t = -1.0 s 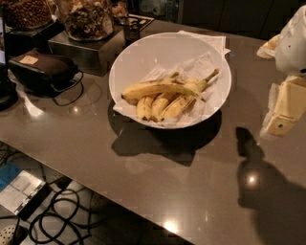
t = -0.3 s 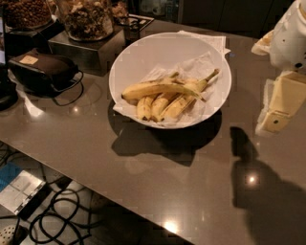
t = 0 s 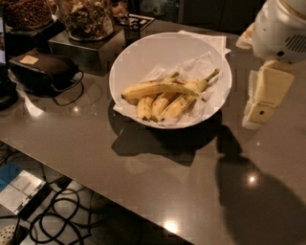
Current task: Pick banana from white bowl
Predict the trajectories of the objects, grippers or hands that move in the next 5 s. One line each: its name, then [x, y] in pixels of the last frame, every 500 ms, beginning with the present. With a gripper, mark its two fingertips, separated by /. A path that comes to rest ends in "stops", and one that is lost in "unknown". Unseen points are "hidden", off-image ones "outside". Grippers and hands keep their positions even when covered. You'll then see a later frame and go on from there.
robot gripper: [248, 126]/[238, 45] [228, 117]/[217, 38] [224, 114]/[216, 37] [202, 101]/[199, 39] [179, 90]/[182, 42] [169, 86]/[174, 46] [166, 88]/[171, 53] [168, 93]/[173, 64] [169, 98]/[174, 73] [169, 100]/[173, 78] [171, 95]/[174, 82]

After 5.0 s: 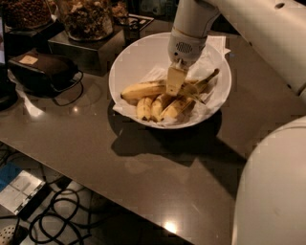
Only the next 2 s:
yellow banana: [160, 89] [157, 89] [153, 87] [141, 86] [121, 86]
robot gripper: [171, 95]/[174, 82] [169, 95]/[171, 81] [165, 93]/[168, 79] [154, 92]/[157, 76] [134, 91]/[138, 74]

